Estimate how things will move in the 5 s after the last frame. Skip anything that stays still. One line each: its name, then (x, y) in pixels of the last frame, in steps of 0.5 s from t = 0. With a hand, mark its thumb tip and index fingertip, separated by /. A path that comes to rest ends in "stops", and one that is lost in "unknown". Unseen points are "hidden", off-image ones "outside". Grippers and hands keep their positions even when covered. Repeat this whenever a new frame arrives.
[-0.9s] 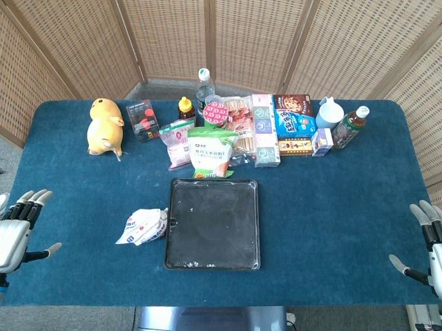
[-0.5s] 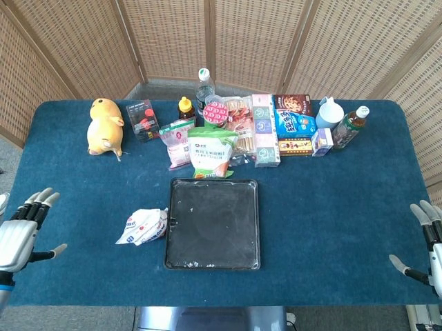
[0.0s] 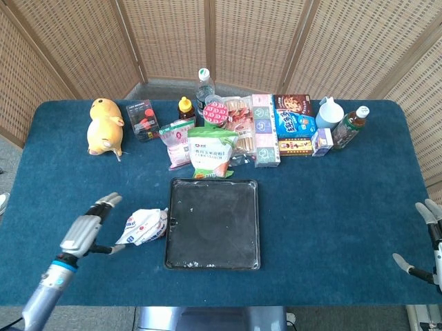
white printed plastic bag: (145, 226) (146, 226) (146, 222) (148, 219) (150, 219) (171, 217) (177, 210) (174, 201) (170, 198) (162, 205) (146, 214)
left robot hand: (124, 246)/(122, 198) (144, 243)/(138, 197) (151, 237)/(147, 201) (143, 232)/(148, 203) (142, 227)/(152, 203) (160, 216)/(178, 205) (165, 206)/(172, 199) (162, 198)/(165, 195) (157, 199)/(162, 196) (151, 207)/(159, 192) (139, 222)/(135, 191)

